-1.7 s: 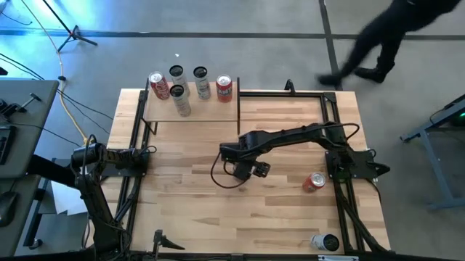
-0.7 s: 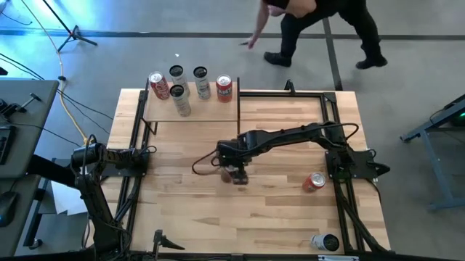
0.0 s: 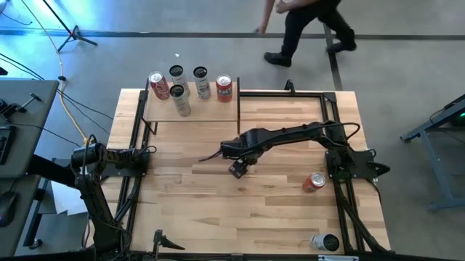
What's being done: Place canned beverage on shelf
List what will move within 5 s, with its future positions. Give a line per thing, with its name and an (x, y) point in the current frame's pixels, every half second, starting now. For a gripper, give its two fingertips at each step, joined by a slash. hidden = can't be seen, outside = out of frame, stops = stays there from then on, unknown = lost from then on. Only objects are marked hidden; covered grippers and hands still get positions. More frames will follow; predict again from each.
robot's right gripper: (243, 169)/(251, 160) (242, 164)/(253, 158) (245, 167)/(257, 160) (244, 169)/(255, 161) (231, 170)/(242, 162) (224, 169)/(235, 160) (224, 172)/(234, 163) (251, 169)/(261, 158) (260, 154)/(269, 142) (270, 159)/(273, 146) (272, 162)/(274, 150)

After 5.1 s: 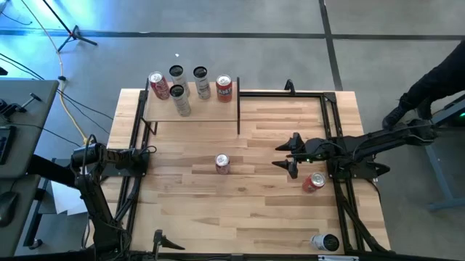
robot's left gripper: (185, 251)/outside (185, 251)/outside (188, 250)/outside (227, 234)/(221, 260) (246, 199)/(254, 214) (225, 175)/(240, 187) (214, 173)/(230, 180) (214, 173)/(230, 182) (214, 168)/(230, 177) (215, 162)/(231, 171) (215, 158)/(231, 167)

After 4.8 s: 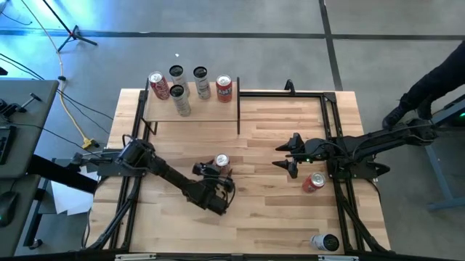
red soda can: (222, 164) (223, 163) (223, 162) (224, 161) (224, 159) (223, 159) (217, 162) (204, 161) (186, 152) (173, 138) (164, 126)
robot's left gripper: (215, 159)/(231, 168) (216, 156)/(232, 164) (216, 154)/(233, 161) (216, 154)/(233, 161) (216, 153)/(233, 159) (215, 154)/(231, 159) (215, 158)/(226, 161) (199, 161)/(210, 164) (181, 149)/(193, 151) (167, 137)/(179, 138) (160, 124)/(173, 127)

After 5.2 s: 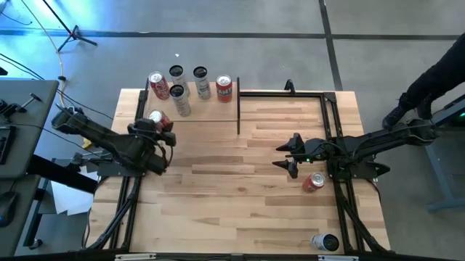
red soda can: (161, 121) (159, 116) (158, 112) (156, 107) (155, 107) (157, 106) stops
robot's left gripper: (157, 119)/(170, 122) (147, 109)/(160, 111) (149, 107)/(162, 108) (150, 107)/(163, 106) (150, 107)/(163, 105) (153, 104)/(165, 103) (153, 104)/(166, 103) (152, 105)/(166, 102) (152, 107)/(169, 104) (154, 114)/(172, 112) (154, 116)/(172, 115)

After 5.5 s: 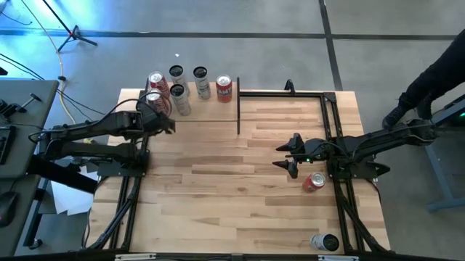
robot's left gripper: (154, 123)/(171, 123) (175, 143)/(190, 146) (209, 170)/(220, 176) (234, 184)/(234, 203) (220, 203)/(217, 226) (219, 200)/(218, 221) (218, 201)/(217, 223) (216, 199)/(215, 221) stops
robot's right gripper: (273, 163)/(275, 150) (273, 163)/(275, 150) (273, 163)/(275, 150) (273, 163)/(275, 151) (273, 163)/(275, 151) (272, 167)/(274, 156) (269, 184)/(267, 167) (273, 194)/(278, 180) (272, 236)/(273, 221) (283, 243)/(290, 229) (306, 220)/(318, 208)

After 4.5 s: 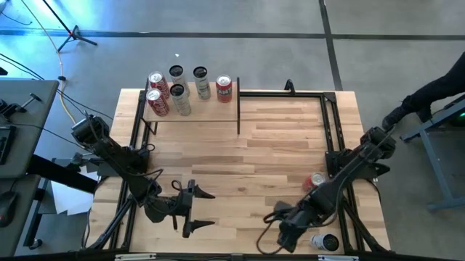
robot's left gripper: (216, 198)/(215, 221) (216, 196)/(216, 219) (211, 194)/(210, 217) (209, 191)/(210, 213) (205, 199)/(205, 221) stops
robot's right gripper: (283, 243)/(290, 229) (306, 220)/(318, 208) (294, 198)/(306, 186) (293, 218)/(304, 206) (326, 237)/(341, 229) (325, 254)/(340, 245) (324, 254)/(340, 245) (325, 247)/(341, 239) stops

